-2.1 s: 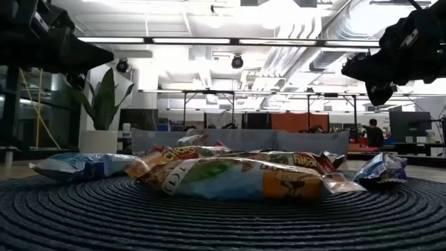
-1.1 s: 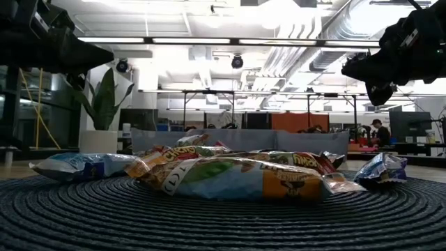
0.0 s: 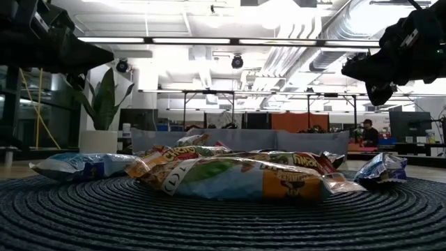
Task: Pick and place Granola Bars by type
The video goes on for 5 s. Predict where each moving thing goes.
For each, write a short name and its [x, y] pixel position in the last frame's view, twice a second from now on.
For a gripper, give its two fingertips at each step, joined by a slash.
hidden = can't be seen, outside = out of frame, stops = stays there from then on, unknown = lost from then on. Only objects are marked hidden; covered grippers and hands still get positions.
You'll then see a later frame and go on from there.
right gripper: [341, 70]/[342, 73] [341, 70]/[342, 73] [341, 70]/[342, 73] [338, 57]/[339, 61] [333, 37]/[334, 41] [328, 17]/[330, 20] [328, 47]/[331, 49] [328, 76]/[332, 77] [323, 103]/[335, 102] [311, 125]/[342, 123] [313, 154]/[348, 158]

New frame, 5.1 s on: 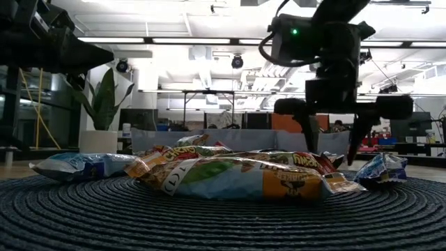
red and green wrapped granola bar: [318, 162] [317, 162] [316, 162] [317, 162] [319, 162] [323, 161] [332, 149] [323, 95] [274, 13] hidden hidden
right gripper: [314, 160]/[349, 165] [302, 162]/[334, 168] [304, 164]/[332, 169] [310, 166]/[335, 171] [314, 166]/[334, 170] [319, 164]/[334, 167] [329, 151]/[339, 154] [320, 98]/[328, 101] [270, 8]/[279, 12] outside outside

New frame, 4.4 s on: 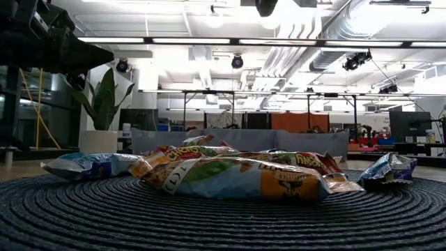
red and green wrapped granola bar: hidden hidden hidden hidden hidden [172, 88] [175, 100] [179, 111] [183, 116] [185, 120] hidden
right gripper: outside outside outside outside outside [167, 84]/[172, 87] [169, 96]/[175, 100] [172, 108]/[178, 111] [176, 114]/[182, 117] [178, 119]/[184, 120] [174, 116]/[181, 120]

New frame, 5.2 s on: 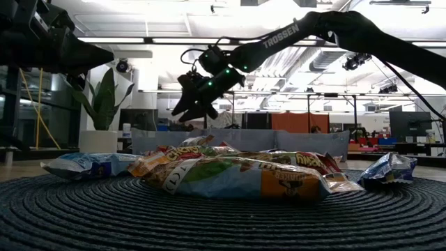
red and green wrapped granola bar: [187, 146] [187, 146] [187, 146] [187, 146] [187, 147] [187, 148] [187, 148] [184, 148] [182, 148] [178, 147] [166, 143]
right gripper: [172, 115]/[179, 121] [162, 78]/[169, 88] [153, 67]/[164, 80] [144, 74]/[163, 90] [139, 93]/[165, 106] [138, 119]/[169, 128] [137, 145]/[173, 149] [133, 157]/[170, 158] [135, 161]/[166, 161] [140, 162]/[164, 161] [141, 155]/[163, 153]

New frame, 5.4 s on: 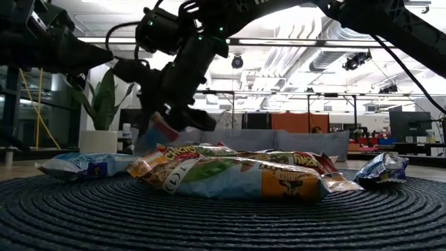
red and green wrapped granola bar: [155, 137] [148, 127] [136, 117] [106, 104] [107, 102] [125, 70] [147, 40] [162, 27] [164, 35] [164, 59] [163, 104]
right gripper: [139, 142]/[162, 139] [130, 109]/[147, 112] [123, 82]/[135, 91] [119, 79]/[129, 92] [121, 82]/[129, 91] [139, 52]/[145, 60] [157, 21]/[162, 30] [168, 8]/[172, 15] [170, 19]/[174, 25] [172, 45]/[176, 50] [173, 91]/[177, 97]

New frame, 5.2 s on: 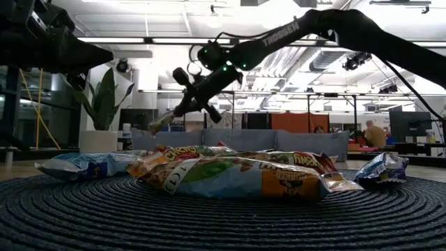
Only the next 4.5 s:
red and green wrapped granola bar: [163, 122] [174, 130] [172, 131] hidden hidden hidden hidden hidden hidden hidden
right gripper: [174, 110]/[178, 116] [184, 122]/[188, 125] [181, 123]/[186, 125] [169, 98]/[174, 104] [162, 60]/[167, 70] [185, 11]/[189, 15] [209, 1]/[213, 8] [220, 0]/[223, 4] [206, 13]/[211, 16] [192, 43]/[198, 47]

